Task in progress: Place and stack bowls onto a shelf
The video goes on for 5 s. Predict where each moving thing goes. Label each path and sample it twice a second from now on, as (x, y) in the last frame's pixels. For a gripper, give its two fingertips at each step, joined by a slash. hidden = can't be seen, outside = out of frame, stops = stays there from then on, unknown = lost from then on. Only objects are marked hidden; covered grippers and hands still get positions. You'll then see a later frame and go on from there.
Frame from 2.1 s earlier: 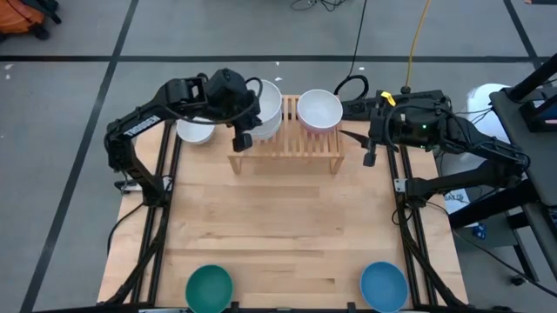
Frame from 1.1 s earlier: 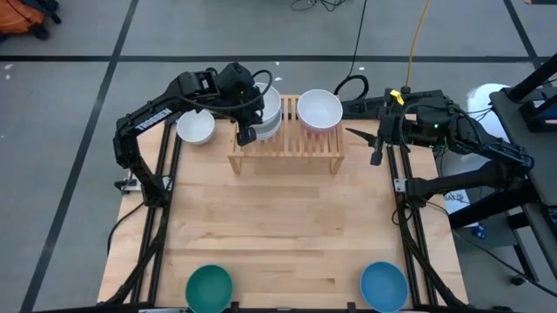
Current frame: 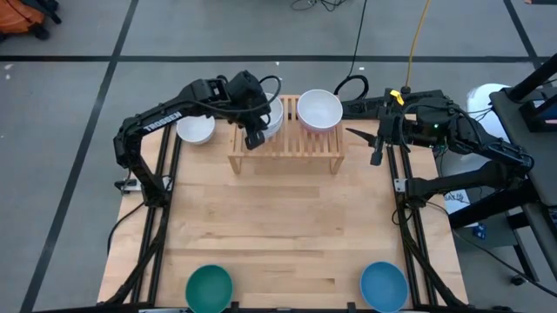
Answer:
robot's left gripper: (266, 127)/(267, 128) (268, 125)/(269, 127) (270, 113)/(270, 115) (252, 114)/(252, 117) (224, 153)/(224, 155) (226, 157)/(226, 159) (216, 185)/(216, 190) (210, 223)/(211, 228) (215, 256)/(216, 261) (208, 255)/(209, 259) (212, 263)/(212, 267)
robot's right gripper: (346, 128)/(349, 118) (346, 128)/(349, 118) (351, 130)/(353, 119) (375, 155)/(375, 146) (377, 166)/(377, 157) (373, 163)/(372, 154) stops

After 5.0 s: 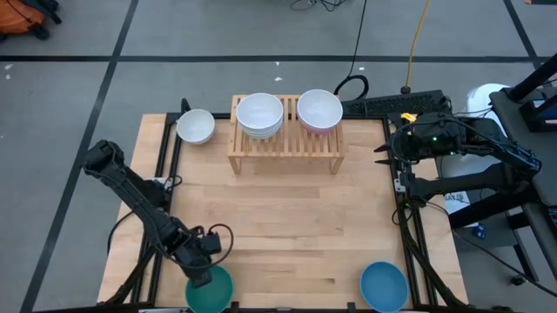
green bowl: (209, 290) (209, 290) (209, 290) (210, 290) (219, 285) (230, 278) (248, 259) (253, 183) (245, 118) (251, 97) (252, 100)
robot's left gripper: (212, 263)/(212, 267) (211, 261)/(212, 266) (212, 263)/(213, 268) (213, 264)/(214, 269) (217, 263)/(219, 267) (223, 262)/(223, 263) (241, 242)/(241, 242) (245, 168)/(245, 168) (233, 106)/(233, 106) (241, 80)/(241, 80) (241, 96)/(241, 97)
robot's right gripper: (373, 162)/(373, 153) (373, 162)/(373, 153) (373, 162)/(373, 153) (373, 162)/(373, 153) (373, 162)/(373, 153) (373, 161)/(372, 152) (373, 161)/(372, 152) (373, 161)/(372, 152) (370, 159)/(369, 149) (365, 154)/(365, 144) (365, 151)/(366, 141)

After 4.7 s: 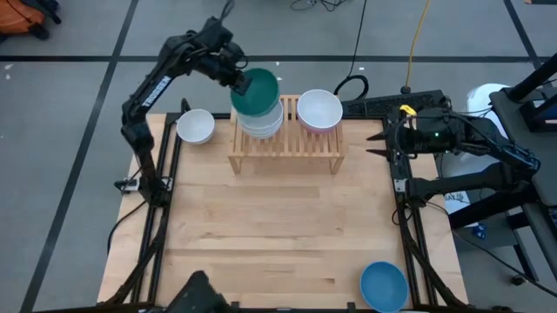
green bowl: (255, 93) (250, 104) (253, 105) (256, 106) (255, 108) (257, 110) (257, 109) (255, 110) (254, 112) stops
robot's left gripper: (247, 84)/(247, 85) (242, 95)/(242, 95) (249, 101)/(249, 101) (250, 100)/(252, 102) (246, 95)/(248, 96) (249, 97)/(251, 98) (247, 95)/(250, 97) (244, 101)/(246, 102) (244, 100)/(246, 102) (247, 103)/(248, 104) (249, 102)/(249, 103)

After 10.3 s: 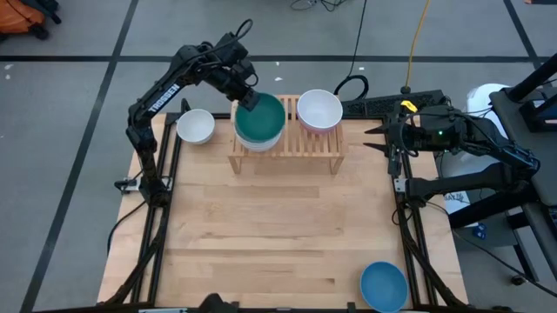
robot's left gripper: (253, 101)/(256, 103) (250, 107)/(253, 110) (249, 103)/(253, 106) (244, 105)/(247, 108) (243, 103)/(246, 107) (244, 104)/(247, 107) (242, 93)/(245, 96) (247, 89)/(251, 92) (249, 87)/(252, 90) (251, 83)/(254, 87) (252, 83)/(254, 86)

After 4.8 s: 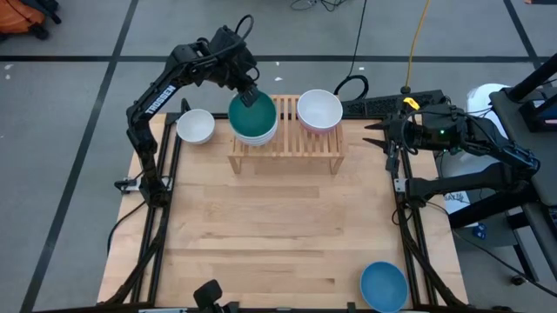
robot's left gripper: (253, 81)/(256, 85) (253, 85)/(253, 85) (252, 88)/(252, 88) (250, 92)/(250, 92) (254, 87)/(254, 87) (237, 88)/(237, 88) (208, 109)/(208, 109) (202, 122)/(202, 122) (193, 125)/(193, 125) (176, 122)/(176, 122) (173, 122)/(173, 122)
robot's right gripper: (362, 139)/(364, 129) (362, 139)/(364, 129) (362, 139)/(364, 129) (362, 138)/(364, 129) (362, 138)/(364, 128) (368, 145)/(370, 136) (390, 189)/(389, 182) (392, 215)/(391, 208) (384, 244)/(383, 237) (375, 261)/(374, 254) (377, 267)/(375, 260)

